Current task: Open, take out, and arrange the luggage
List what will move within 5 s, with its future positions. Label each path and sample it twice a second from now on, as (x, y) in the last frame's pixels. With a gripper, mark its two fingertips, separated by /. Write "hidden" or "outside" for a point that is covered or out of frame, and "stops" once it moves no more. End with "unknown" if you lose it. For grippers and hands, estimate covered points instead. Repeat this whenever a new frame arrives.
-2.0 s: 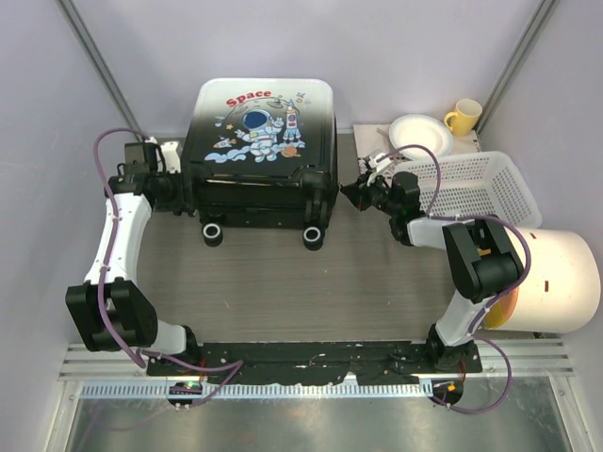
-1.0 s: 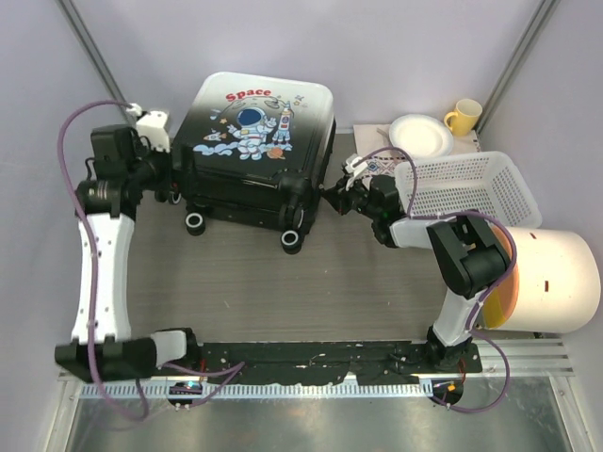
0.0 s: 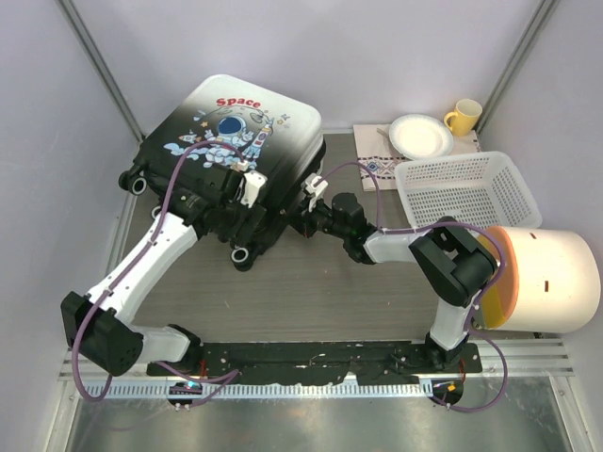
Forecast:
space-print suitcase: (231, 163) (231, 164) (234, 177) (235, 177) (236, 177) (237, 177) (239, 177) (241, 178) (256, 175) (237, 183) (233, 185)
robot's left gripper: (223, 223)/(247, 238) (227, 231)/(241, 243) (214, 245)/(226, 259) (213, 245)/(225, 259) (213, 245)/(225, 259) (208, 222)/(234, 242) (151, 215)/(173, 199) (149, 204)/(168, 192) (161, 175)/(184, 172) (171, 130)/(197, 125) (158, 162)/(185, 153)
robot's right gripper: (283, 218)/(284, 217) (286, 222)/(287, 221) (303, 218)/(304, 217) (340, 165)/(341, 165) (328, 157)/(332, 153) (334, 154)/(348, 147) (323, 136)/(338, 131) (320, 157)/(331, 148) (334, 187)/(346, 178) (279, 258)/(285, 242) (286, 255)/(296, 242)

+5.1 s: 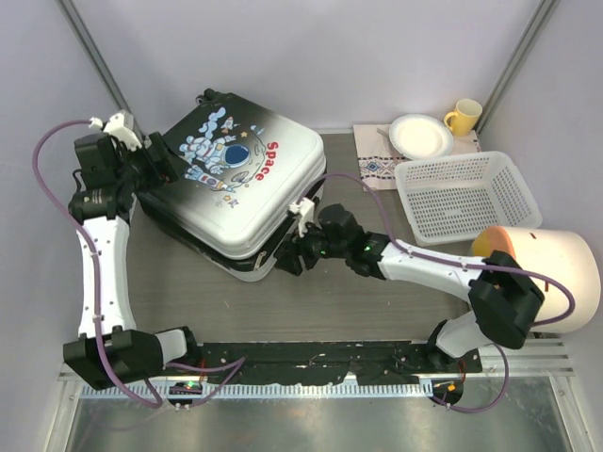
robot's left gripper: (161, 173)/(187, 163) (113, 149)/(139, 133) (96, 174)/(118, 150) (108, 180)/(129, 154) (126, 173)/(136, 159) (130, 171)/(136, 156) (132, 177)/(137, 161) (134, 181)/(139, 166) (134, 181)/(139, 166) (133, 182)/(138, 167) (140, 184)/(144, 168)
robot's right gripper: (276, 263)/(286, 251) (278, 258)/(290, 246) (296, 252)/(310, 240) (301, 256)/(314, 245) (301, 259)/(314, 248) (303, 259)/(316, 248) (297, 266)/(309, 252) (272, 271)/(284, 256) (265, 263)/(273, 252) (280, 254)/(280, 254) (308, 231)/(309, 231)

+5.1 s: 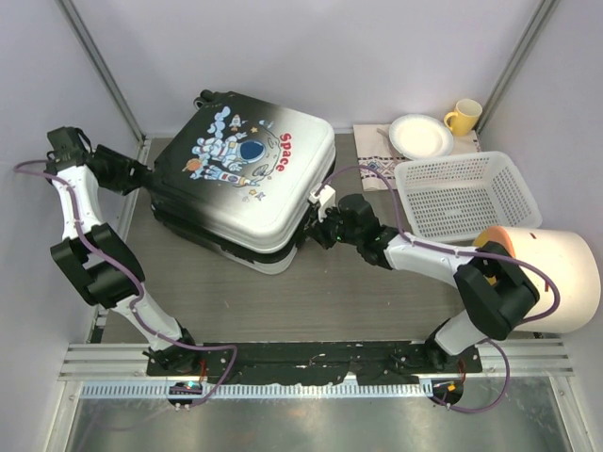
space-print suitcase: (244, 180) (244, 180) (241, 180) (235, 181) (229, 189) (224, 196) (224, 192) (225, 189) (225, 186) (226, 191) (225, 194)
robot's left gripper: (139, 183)/(143, 167) (138, 180)/(142, 164) (136, 174)/(141, 159) (137, 164)/(145, 151) (137, 153)/(148, 144) (133, 153)/(146, 144) (131, 153)/(144, 144) (132, 153)/(144, 144) (128, 153)/(142, 144) (124, 164)/(137, 153) (126, 195)/(138, 182)
robot's right gripper: (309, 229)/(309, 229) (330, 191)/(330, 191) (337, 155)/(338, 155) (329, 161)/(329, 160) (320, 216)/(320, 215) (319, 201)/(319, 200) (325, 184)/(325, 184) (309, 170)/(309, 169) (303, 162)/(311, 149) (332, 153)/(348, 144) (312, 227)/(326, 224)

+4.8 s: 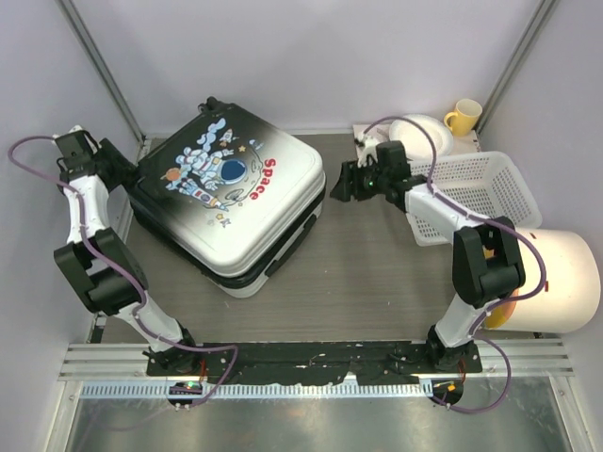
space-print suitcase: (228, 196) (220, 192) (221, 187) (228, 182) (235, 177) (236, 176) (236, 176) (237, 176) (238, 174) (237, 172) (232, 169)
robot's left gripper: (124, 180)/(137, 168) (122, 210)/(134, 195) (120, 224)/(124, 205) (148, 221)/(151, 203) (152, 224)/(163, 194) (134, 216)/(167, 224) (130, 214)/(150, 240) (132, 207)/(145, 233) (140, 210)/(149, 229) (139, 190)/(153, 207) (132, 172)/(153, 185)
robot's right gripper: (331, 194)/(345, 191) (308, 222)/(323, 221) (284, 163)/(300, 159) (309, 168)/(325, 160) (312, 189)/(328, 182) (324, 202)/(340, 193) (325, 207)/(341, 197) (324, 212)/(340, 202) (329, 217)/(344, 206) (328, 227)/(342, 216) (287, 194)/(305, 178)

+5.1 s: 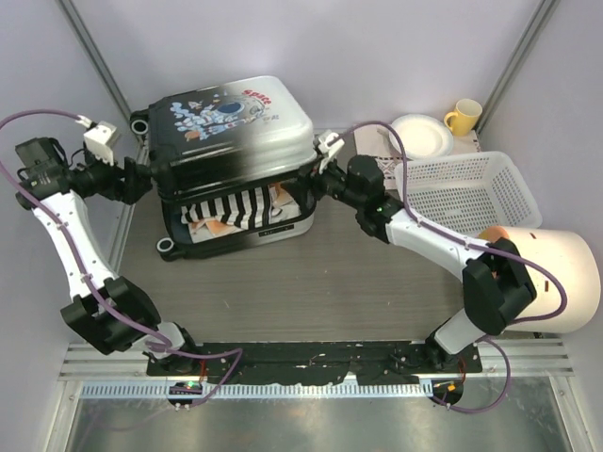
space-print suitcase: (232, 169) (234, 170) (234, 170) (235, 169) (236, 168) (236, 168) (236, 168) (238, 165) (238, 163) (230, 161) (218, 159)
robot's left gripper: (127, 173)/(151, 184) (129, 178)/(161, 195) (143, 205)/(162, 231) (153, 218)/(165, 238) (158, 222)/(161, 228) (156, 210)/(164, 242) (177, 222)/(181, 237) (169, 191)/(177, 207) (172, 175)/(183, 189) (145, 152)/(174, 168) (183, 178)/(206, 205)
robot's right gripper: (283, 182)/(301, 166) (264, 150)/(284, 133) (308, 183)/(326, 169) (315, 198)/(334, 186) (317, 201)/(335, 190) (318, 201)/(336, 189) (321, 209)/(339, 197) (329, 223)/(345, 207) (295, 199)/(313, 181) (262, 158)/(284, 139) (242, 125)/(266, 106)

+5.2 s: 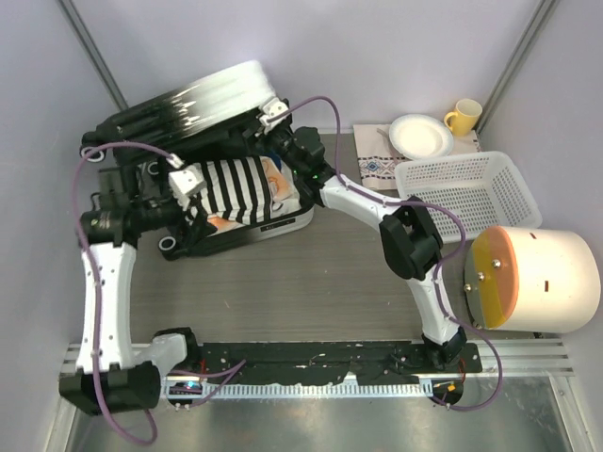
space-print suitcase: (215, 158) (213, 154) (212, 150) (207, 150) (199, 150) (196, 147) (196, 140) stops
white plastic basket: (466, 196) (466, 196) (466, 196) (466, 196) (466, 196) (466, 196) (466, 196) (466, 196) (456, 197) (435, 199) (415, 201)
robot's left gripper: (201, 203)/(218, 229) (208, 228)/(214, 250) (201, 253)/(201, 254) (182, 271)/(182, 272) (184, 288)/(185, 289) (183, 285)/(183, 285) (160, 259)/(170, 267) (133, 205)/(166, 221) (151, 198)/(184, 201) (157, 197)/(189, 199) (170, 199)/(201, 201)
robot's right gripper: (238, 123)/(263, 103) (239, 111)/(264, 92) (240, 96)/(267, 77) (246, 89)/(275, 70) (249, 109)/(275, 89) (267, 135)/(291, 114) (292, 172)/(314, 154) (359, 173)/(387, 162) (400, 196)/(432, 191) (391, 214)/(411, 213) (356, 210)/(368, 212)

